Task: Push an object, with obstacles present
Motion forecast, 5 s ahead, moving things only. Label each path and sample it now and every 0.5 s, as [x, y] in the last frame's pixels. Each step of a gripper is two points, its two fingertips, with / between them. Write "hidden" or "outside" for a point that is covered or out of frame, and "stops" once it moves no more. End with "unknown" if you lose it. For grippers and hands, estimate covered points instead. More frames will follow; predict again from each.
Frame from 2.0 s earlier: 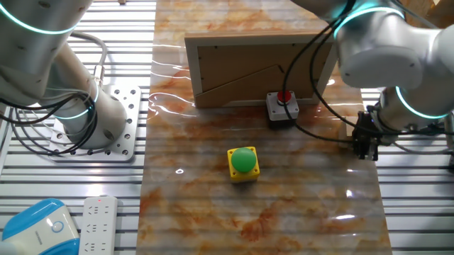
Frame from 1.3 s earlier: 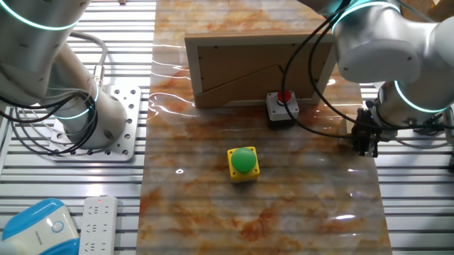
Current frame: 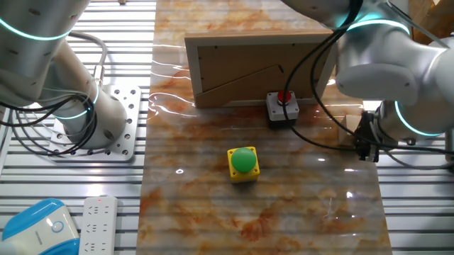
wooden block: [355, 132] [355, 129] [355, 125] [354, 121] [354, 115] [353, 109] [353, 106] stops
gripper: [356, 145]/[356, 145] [355, 143]/[355, 143] [358, 140]/[358, 140] [359, 136]/[359, 136] [360, 134]/[360, 134] [361, 133]/[361, 133] [362, 137]/[362, 137] [360, 134]/[360, 134] [358, 129]/[358, 129] [359, 123]/[359, 123] [355, 121]/[355, 121]

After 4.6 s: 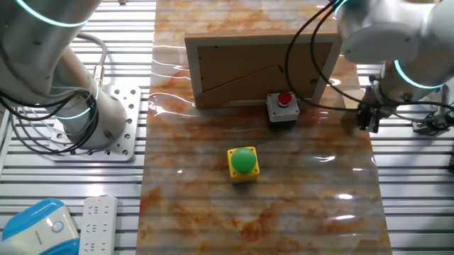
wooden block: [353, 106] [350, 103] [348, 99] stops
gripper: [359, 123]/[359, 123] [355, 121]/[355, 121] [351, 120]/[351, 120] [353, 125]/[353, 125] [367, 114]/[367, 114] [368, 109]/[368, 109] [368, 110]/[368, 110] [368, 110]/[368, 110] [365, 109]/[365, 109] [358, 110]/[358, 110] [356, 109]/[356, 109]

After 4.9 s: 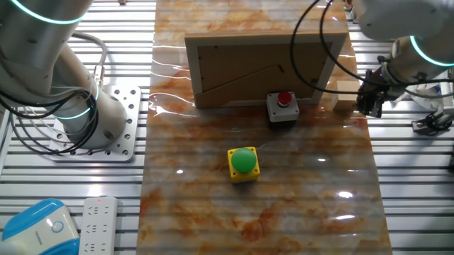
wooden block: [347, 96] [347, 96] [347, 96] [347, 96] [347, 96] [347, 96] [347, 96] [347, 96] [346, 93] [345, 88] [343, 81]
gripper: [356, 109]/[356, 109] [356, 110]/[356, 110] [355, 112]/[355, 112] [355, 112]/[355, 112] [355, 112]/[355, 112] [356, 112]/[356, 112] [355, 112]/[355, 112] [354, 112]/[354, 112] [351, 107]/[351, 107] [348, 102]/[348, 102] [346, 95]/[346, 95]

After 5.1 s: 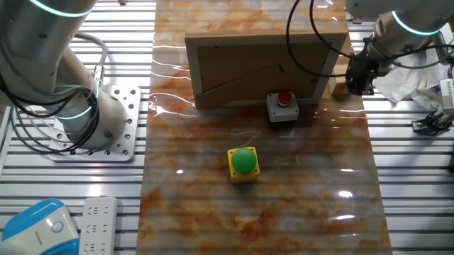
wooden block: [343, 79] [342, 74] [340, 68] [339, 63] [337, 59] [337, 55] [336, 54] [336, 53] [336, 51] [335, 49] [335, 45]
gripper: [346, 93]/[346, 93] [343, 87]/[343, 87] [342, 81]/[342, 81] [338, 76]/[338, 76] [337, 71]/[337, 71] [339, 67]/[339, 67] [339, 65]/[339, 65] [343, 62]/[343, 62] [341, 61]/[341, 61] [342, 59]/[342, 59] [342, 56]/[342, 56]

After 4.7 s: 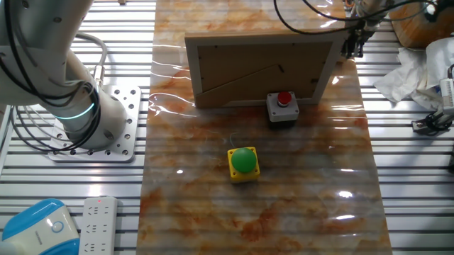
wooden block: [335, 48] [334, 43] [334, 38] [333, 34] stops
gripper: [341, 59]/[341, 59] [342, 55]/[342, 55] [338, 52]/[338, 52] [336, 51]/[336, 51] [336, 50]/[336, 50] [337, 49]/[337, 49] [341, 53]/[341, 53] [350, 58]/[350, 58] stops

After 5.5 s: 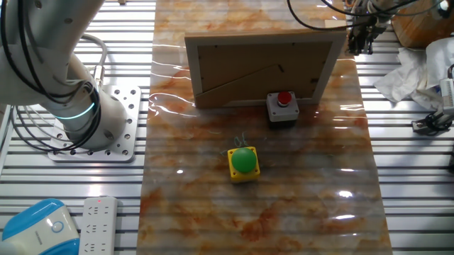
gripper: [348, 57]/[348, 57] [348, 57]/[348, 57] [347, 57]/[347, 57] [346, 53]/[346, 53] [341, 48]/[341, 48] [338, 46]/[338, 46] [337, 47]/[337, 47] [337, 49]/[337, 49] [338, 51]/[338, 51] [345, 49]/[345, 49] [344, 49]/[344, 49]

